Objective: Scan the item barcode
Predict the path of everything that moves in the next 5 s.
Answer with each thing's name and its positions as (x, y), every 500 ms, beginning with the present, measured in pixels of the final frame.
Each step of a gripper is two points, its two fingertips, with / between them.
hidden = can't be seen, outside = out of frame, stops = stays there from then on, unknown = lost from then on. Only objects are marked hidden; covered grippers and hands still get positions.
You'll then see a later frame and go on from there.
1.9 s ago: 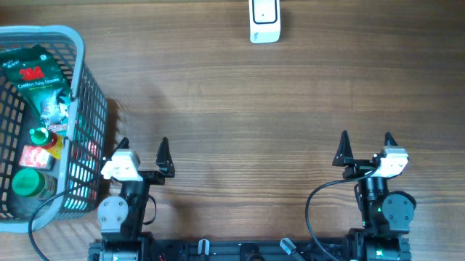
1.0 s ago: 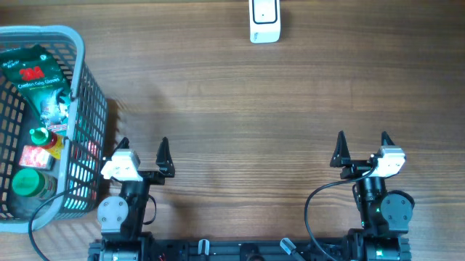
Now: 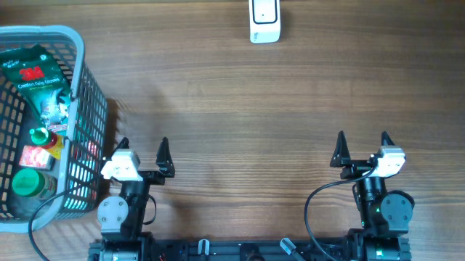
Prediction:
red and yellow sauce bottle with green cap: (49, 142) (49, 142) (49, 142) (49, 142) (49, 142) (49, 142) (44, 129) (16, 71) (160, 96) (225, 107) (231, 114)
robot's left gripper: (127, 139)/(164, 139) (123, 136)/(161, 135) (87, 76)/(137, 77) (15, 65)/(54, 28) (9, 149)/(17, 106) (48, 150)/(54, 127) (46, 147)/(49, 132) outside (135, 101)/(147, 86) (211, 103)/(223, 92) (228, 118)/(234, 103)

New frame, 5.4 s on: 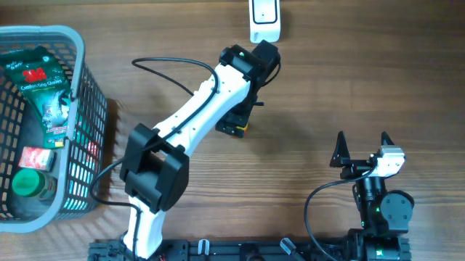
jar with green lid: (34, 184) (34, 184) (34, 184) (34, 184) hidden hidden (35, 174) (1, 88) (118, 62) (175, 102) (206, 111)
robot's left gripper: (230, 133)/(241, 102) (125, 86)/(135, 37) (6, 174)/outside (54, 183)/(22, 159) (53, 186)/(20, 167) (51, 194)/(24, 178) (38, 180)/(22, 165) outside (111, 79)/(116, 51) (175, 109)/(191, 92) (206, 118)/(210, 98)

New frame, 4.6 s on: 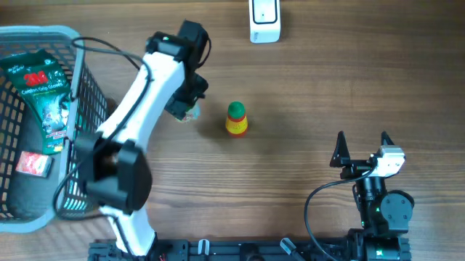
jar with green lid: (187, 109) (211, 112) hidden (200, 122) stops
small pink packet: (33, 164) (33, 164) (33, 164) (33, 164) (33, 164) (33, 164) hidden hidden (22, 128) (82, 93) (217, 120)
robot's left gripper: (178, 114)/(193, 98) (209, 120)/(212, 99) (201, 138)/(202, 106) (128, 69)/(129, 21) outside (29, 182)/(20, 151) (42, 185)/(36, 165) (39, 175)/(39, 174) (10, 152)/(10, 152) (74, 84)/(74, 84) (205, 141)/(206, 141)

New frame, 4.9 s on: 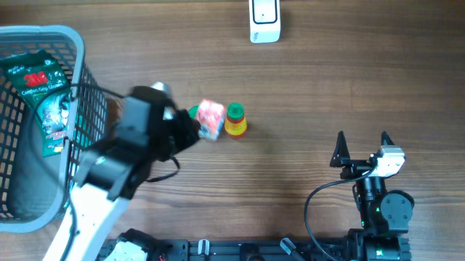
red and yellow sauce bottle with green cap: (235, 121) (246, 111) (255, 102) stops
small pink packet: (210, 119) (243, 125) (269, 130) (265, 134) stops
robot's left gripper: (196, 126)/(196, 126) (238, 145)/(238, 145) (254, 134)/(261, 134) (236, 125)/(275, 124) (37, 99)/(72, 59) outside/(14, 93) (46, 106)/(80, 93) (57, 102)/(91, 90) (60, 110)/(93, 96) (51, 117)/(85, 101) (73, 122)/(74, 122)

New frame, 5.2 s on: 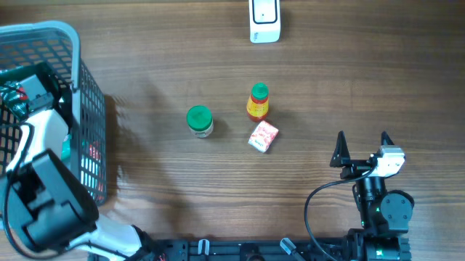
green 3M gloves package: (39, 110) (35, 98) (30, 101) (83, 80) (150, 63) (214, 83) (229, 120) (225, 132) (237, 136) stops
robot's left gripper: (70, 121)/(70, 121) (28, 95)/(28, 95) (21, 83)/(21, 83) (11, 62)/(11, 62) (161, 46)/(161, 46) (227, 72)/(227, 72) (229, 105)/(229, 105) (230, 129)/(230, 129) (216, 135)/(251, 125) (54, 58)/(86, 21) (4, 130)/(7, 84)

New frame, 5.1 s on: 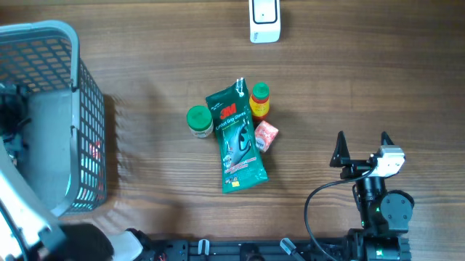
light teal wipes packet: (81, 181) (81, 181) (80, 180) (71, 152) (54, 89) (153, 92) (282, 111) (301, 122) (300, 129) stops
robot's left gripper: (26, 145)/(28, 101) (63, 174)/(63, 141) (82, 186)/(81, 165) (42, 146)/(42, 145) (4, 95)/(4, 94) (237, 52)/(238, 52) (313, 103)/(314, 104) (303, 115)/(311, 117) (305, 85)/(338, 92) (87, 60)/(124, 23) (13, 173)/outside

